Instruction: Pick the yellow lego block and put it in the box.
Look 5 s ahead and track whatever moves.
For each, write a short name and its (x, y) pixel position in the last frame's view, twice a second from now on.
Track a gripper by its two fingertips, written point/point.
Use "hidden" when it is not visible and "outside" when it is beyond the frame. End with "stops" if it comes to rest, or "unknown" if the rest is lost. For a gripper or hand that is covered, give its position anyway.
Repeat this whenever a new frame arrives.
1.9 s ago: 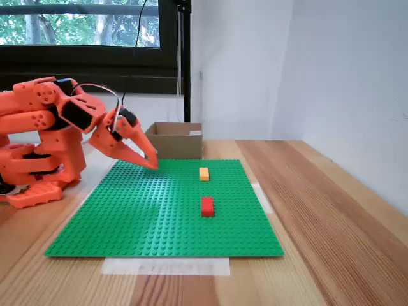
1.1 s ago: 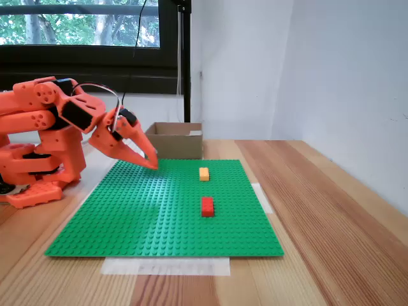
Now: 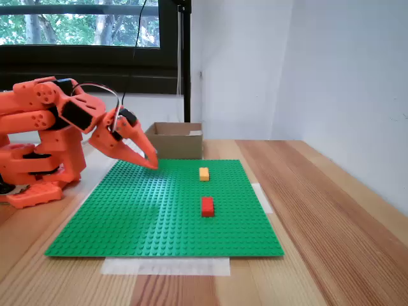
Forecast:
gripper: (155, 174)/(155, 174) (155, 174)/(155, 174) (155, 174)/(155, 174) (155, 174)/(155, 174) (155, 174)/(155, 174) (155, 174)/(155, 174) (155, 174)/(155, 174) (153, 161)/(153, 161) (160, 147)/(160, 147) (172, 141)/(172, 141) (184, 140)/(184, 140)

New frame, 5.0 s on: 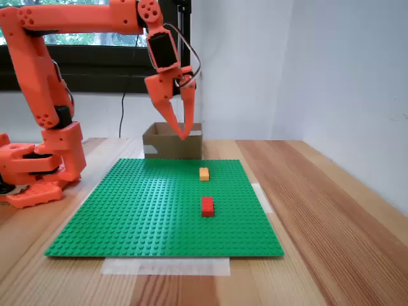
yellow lego block: (204, 174) (204, 174) (204, 174) (204, 174) (204, 174) (204, 174) (204, 174) (204, 174) (204, 174) (202, 170) (195, 150)
gripper: (184, 140)/(184, 140) (196, 155)/(201, 155) (197, 168)/(210, 168) (195, 176)/(212, 176) (198, 178)/(215, 179) (195, 178)/(209, 179) (199, 179)/(210, 180) (199, 178)/(209, 179) (198, 179)/(206, 179) (198, 181)/(205, 181) (196, 167)/(204, 167)

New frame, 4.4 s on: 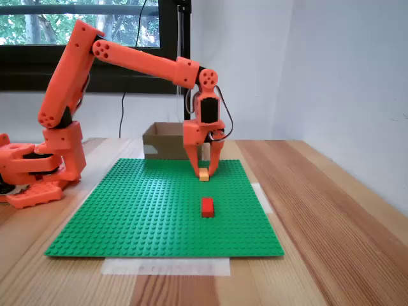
yellow lego block: (204, 174) (196, 154) (189, 134) (184, 122) (181, 114) (179, 108) hidden hidden hidden hidden hidden
gripper: (199, 181)/(206, 181) (198, 171)/(205, 171) (188, 144)/(195, 143) (178, 122)/(185, 121) (174, 109)/(180, 107) (175, 113)/(180, 111) (174, 130)/(179, 129) (172, 141)/(177, 140) (173, 149)/(178, 149) (175, 152)/(180, 151) (174, 151)/(183, 150)

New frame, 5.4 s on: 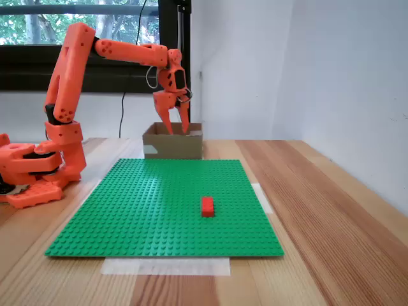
gripper: (174, 139)/(184, 137) (175, 114)/(185, 110) (183, 95)/(190, 90) (174, 89)/(179, 84) (153, 101)/(155, 99) (150, 146)/(150, 146) (154, 170)/(154, 170) (153, 173)/(153, 173) stops

